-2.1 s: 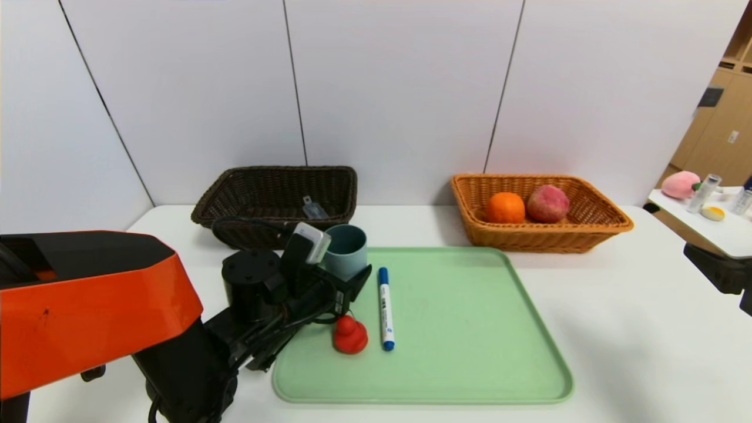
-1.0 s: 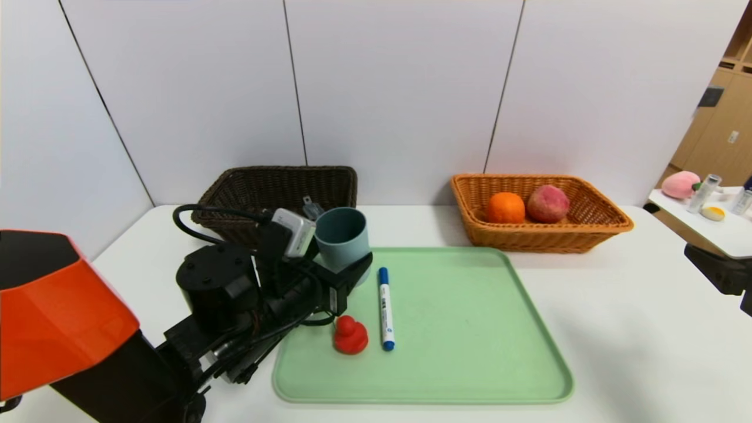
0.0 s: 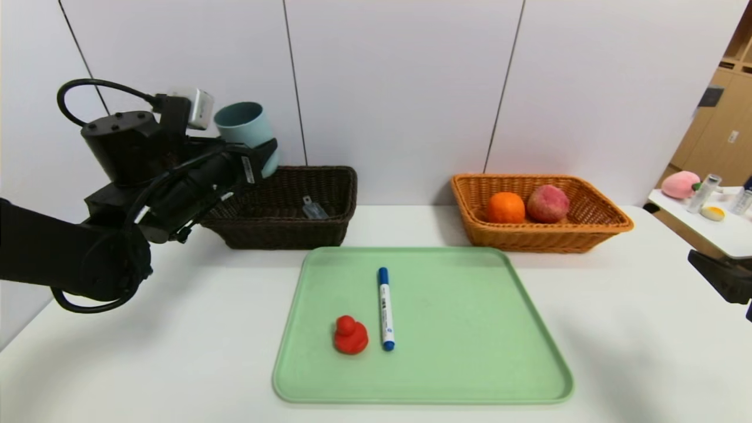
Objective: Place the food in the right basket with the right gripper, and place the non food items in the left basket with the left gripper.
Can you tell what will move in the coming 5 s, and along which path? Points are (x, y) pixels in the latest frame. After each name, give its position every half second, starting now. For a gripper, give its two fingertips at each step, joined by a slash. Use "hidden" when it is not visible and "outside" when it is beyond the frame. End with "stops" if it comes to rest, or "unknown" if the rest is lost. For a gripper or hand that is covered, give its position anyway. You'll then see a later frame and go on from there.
blue-grey cup: (248, 140) (239, 160) (239, 168) (242, 176) (245, 181) (247, 186) (247, 192) (247, 197) stops
robot's left gripper: (239, 139)/(272, 143) (229, 162)/(260, 169) (224, 159)/(255, 167) (236, 175)/(264, 182) (237, 176)/(265, 183) (237, 179)/(267, 186) (230, 176)/(270, 185) (213, 130)/(261, 136) (231, 185)/(287, 186) (256, 279)/(317, 291) (294, 302)/(355, 321)
robot's right gripper: (707, 261)/outside (705, 271)/outside (701, 277)/outside (701, 277)/outside (698, 282)/outside (698, 279)/outside (698, 279)/outside (696, 284)/outside (698, 278)/outside (701, 274)/outside (704, 274)/outside

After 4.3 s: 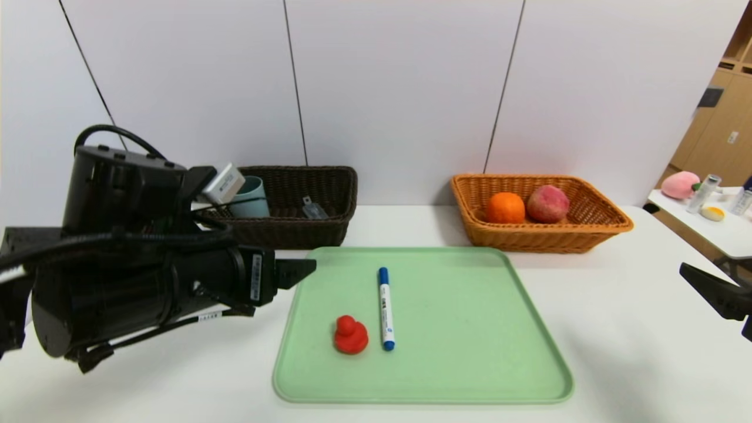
red toy duck: (350, 335) (350, 335) (350, 335) (350, 335) (350, 335) (349, 334) (343, 328) (332, 285) (296, 181) (277, 155) hidden
robot's left gripper: (249, 255)/(308, 262) (280, 298)/(342, 315) (309, 309)/(369, 330) (314, 326)/(371, 347) (315, 331)/(371, 351) (323, 329)/(368, 346) (335, 329)/(359, 338) (329, 296)/(354, 306) (292, 175)/(316, 182) (267, 151)/(288, 156) (279, 180)/(296, 185)

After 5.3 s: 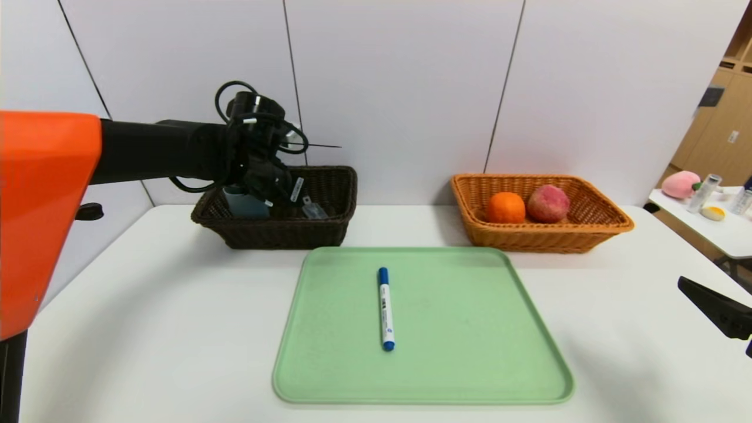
robot's left gripper: (284, 188)/(300, 193) (278, 188)/(305, 196) (276, 166)/(315, 173) (301, 186)/(351, 193) (327, 225)/(389, 232) (321, 229)/(386, 244) (330, 260)/(399, 269) (345, 281)/(409, 291) (351, 289)/(409, 297) (351, 287)/(407, 293) (374, 289)/(392, 290)
robot's right gripper: (698, 289)/outside (696, 290)/outside (696, 292)/outside (701, 297)/outside (705, 303)/outside (703, 320)/outside (713, 334)/outside stops

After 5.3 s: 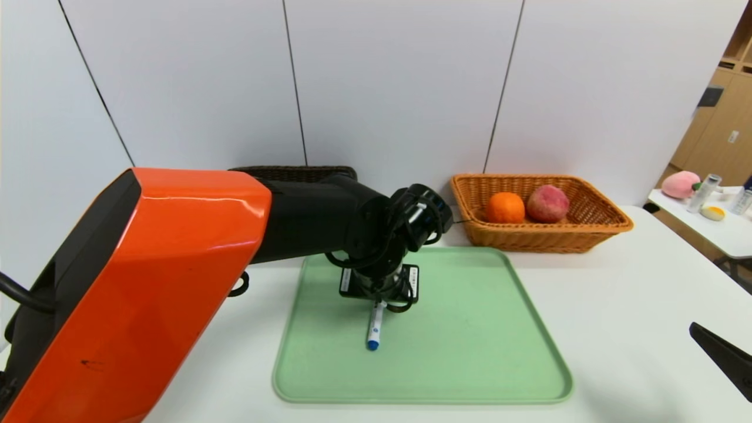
blue and white marker: (380, 309) (375, 256) (321, 135) hidden hidden hidden (288, 195) stops
robot's left gripper: (380, 292)/(385, 292) (378, 244)/(382, 244) (326, 124)/(331, 125) (289, 133)/(293, 133) (291, 161)/(294, 162) (281, 164)/(303, 168) (266, 146)/(304, 152) (163, 105)/(226, 114) outside/(46, 181) outside outside
robot's right gripper: (710, 338)/outside (710, 338)/outside (710, 340)/outside (711, 347)/outside (713, 348)/outside (712, 348)/outside (713, 348)/outside (741, 323)/outside outside outside outside

